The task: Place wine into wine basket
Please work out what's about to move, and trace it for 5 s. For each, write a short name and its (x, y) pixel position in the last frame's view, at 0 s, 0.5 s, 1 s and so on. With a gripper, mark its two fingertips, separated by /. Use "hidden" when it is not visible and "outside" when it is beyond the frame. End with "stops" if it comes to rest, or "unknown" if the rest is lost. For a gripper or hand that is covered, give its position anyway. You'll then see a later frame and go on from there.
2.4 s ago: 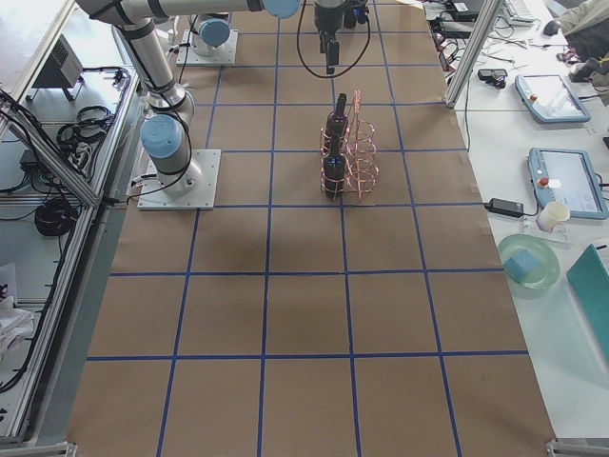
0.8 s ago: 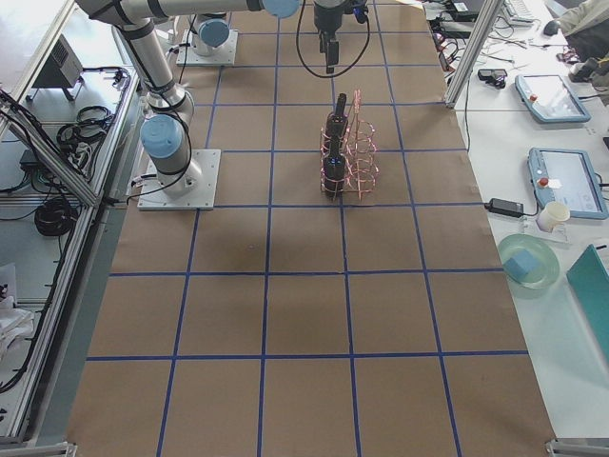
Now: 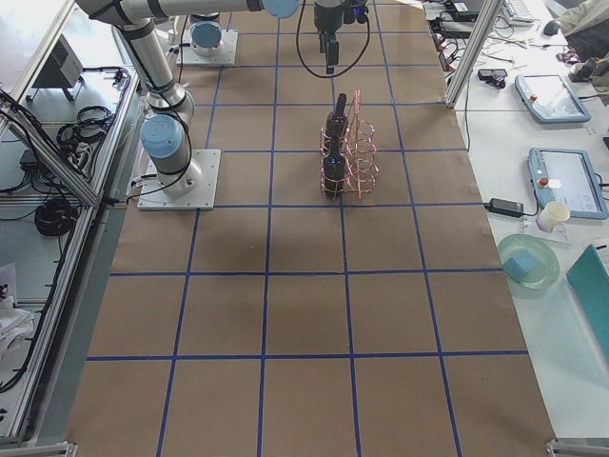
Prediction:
dark wine bottle: (347, 3) (334, 23) (321, 43) (309, 60) (303, 64) stops
robot's left gripper: outside outside (331, 8)/(332, 12) (311, 32)/(312, 37) (306, 35)/(307, 41) (306, 37)/(307, 43) (306, 38)/(307, 43) (308, 27)/(311, 41) outside/(334, 5) outside outside
robot's right gripper: (324, 55)/(329, 75) (324, 55)/(329, 76) (324, 55)/(329, 76) (323, 55)/(329, 75) (323, 55)/(329, 75) (324, 55)/(329, 76) (324, 55)/(329, 75) (323, 55)/(329, 75) (323, 54)/(328, 74) (317, 41)/(322, 61) (315, 38)/(320, 58)

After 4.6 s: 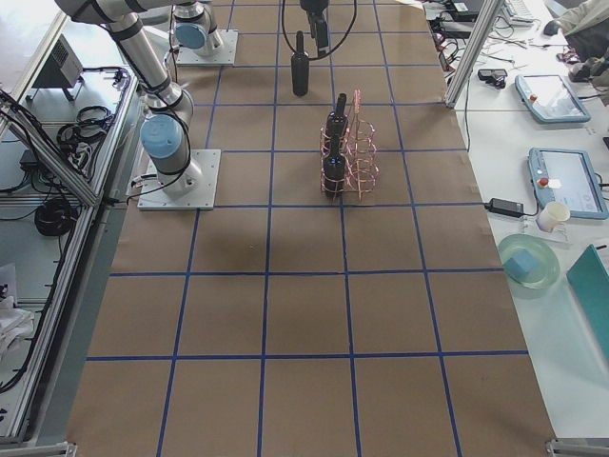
robot's right gripper: (316, 40)/(322, 60) (314, 35)/(319, 56) (306, 22)/(308, 42) (301, 18)/(304, 36) (299, 17)/(301, 34) (297, 20)/(299, 37) (295, 23)/(297, 40) (295, 24)/(297, 40) (295, 24)/(297, 41) (295, 26)/(297, 43) (293, 31)/(295, 47)

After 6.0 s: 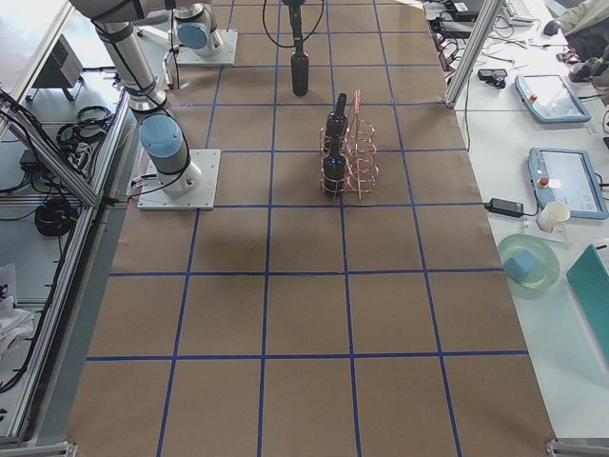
robot's right gripper: (295, 30)/(297, 46) (297, 31)/(296, 47) (299, 30)/(297, 46) (303, 26)/(300, 42) (305, 27)/(303, 44) (302, 33)/(300, 49) (300, 37)/(299, 48) (300, 37)/(299, 48) (298, 41)/(298, 50) stops

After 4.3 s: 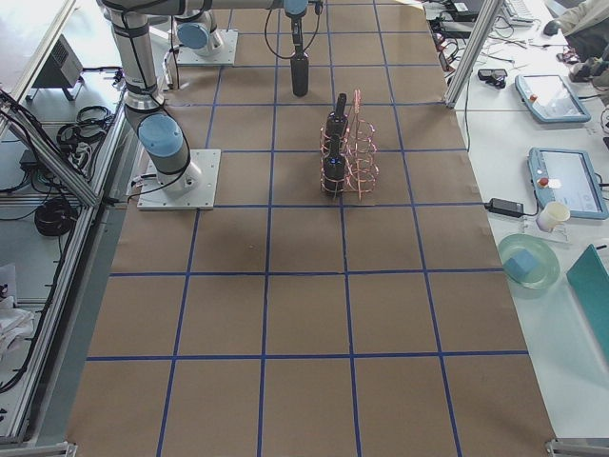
dark wine bottle: (300, 68) (298, 68) (297, 68) (299, 65) (303, 67) (308, 77) (314, 93) (319, 109) (328, 119) (336, 128) (337, 128)
robot's right gripper: (298, 42)/(297, 50) (295, 44)/(295, 49) (296, 42)/(295, 48) (298, 40)/(297, 45) (300, 40)/(299, 45) (308, 49)/(308, 55) (304, 73)/(305, 79) (321, 80)/(322, 88) (335, 91)/(336, 98) (336, 99)/(337, 107) (337, 99)/(338, 107)

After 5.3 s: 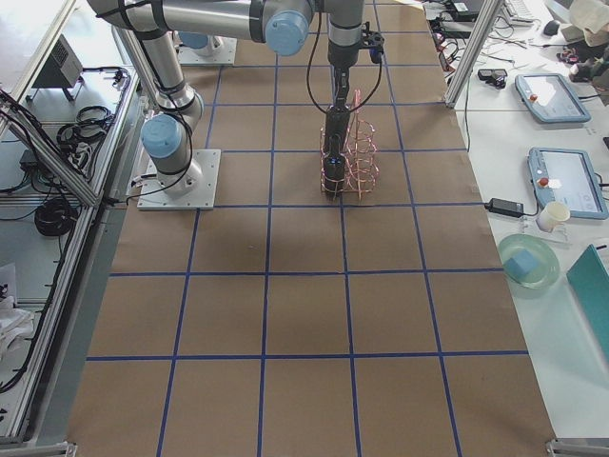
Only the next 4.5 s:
dark wine bottle: (337, 128) (336, 129) (336, 130) (336, 134) (335, 141) (334, 144) stops
robot's right gripper: (337, 99)/(338, 106) (337, 100)/(337, 107) (337, 102)/(337, 109) (335, 108)/(336, 115) (333, 116)/(334, 124) (331, 121)/(332, 129) (329, 121)/(329, 131) (334, 105)/(334, 124) (328, 65)/(329, 86) (323, 47)/(323, 68)

